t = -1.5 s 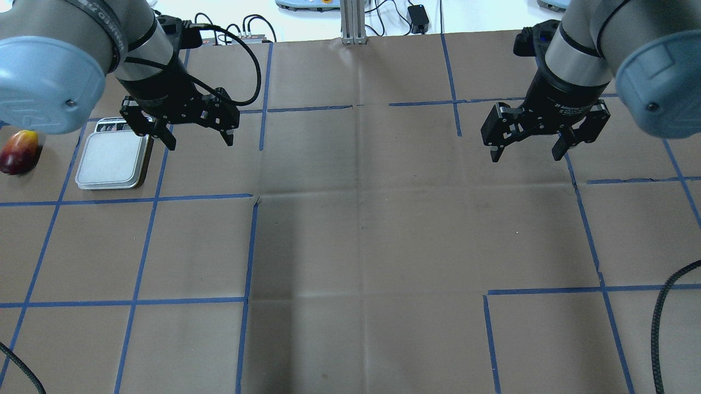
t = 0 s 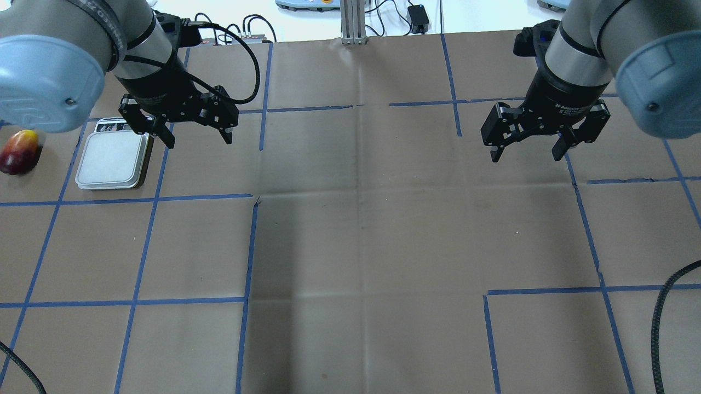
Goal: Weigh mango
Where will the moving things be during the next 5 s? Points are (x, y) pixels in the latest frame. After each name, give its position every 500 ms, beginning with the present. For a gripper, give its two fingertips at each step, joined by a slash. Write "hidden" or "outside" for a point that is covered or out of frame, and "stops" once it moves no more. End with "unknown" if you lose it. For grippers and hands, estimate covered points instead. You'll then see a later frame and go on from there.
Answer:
red and yellow mango: (20, 152) (20, 152) (20, 152) (20, 152) (20, 152) (20, 152) (20, 152) (19, 151) (18, 148) (29, 144) (72, 140)
robot's left gripper: (170, 145)/(221, 141) (110, 144)/(158, 141) (43, 144)/(87, 143) outside/(26, 139) outside outside/(27, 139) outside/(26, 140) (6, 148)/(37, 148) (17, 155)/(41, 155) (19, 144)/(40, 144) (69, 142)/(89, 144)

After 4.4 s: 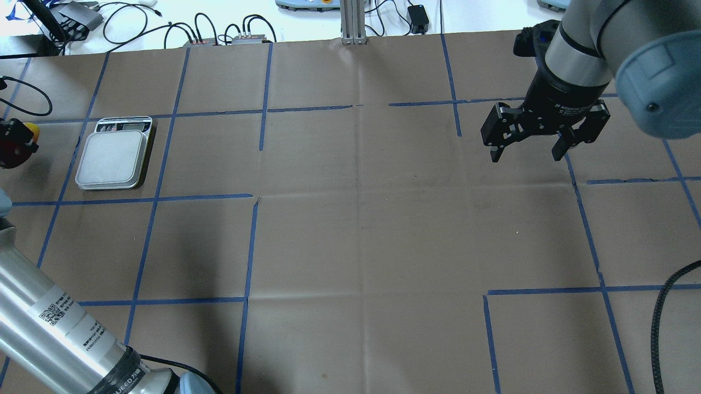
red and yellow mango: (16, 146) (63, 141) (90, 141) (104, 142) stops
robot's left gripper: (16, 151)/(36, 151) (57, 140)/(77, 141) (94, 142)/(115, 144) (103, 145)/(124, 146) (103, 146)/(124, 148) (81, 138)/(114, 141) (65, 118)/(107, 119) (157, 119)/(206, 115) (189, 119)/(238, 115) (186, 118)/(235, 116) (185, 125)/(234, 123)

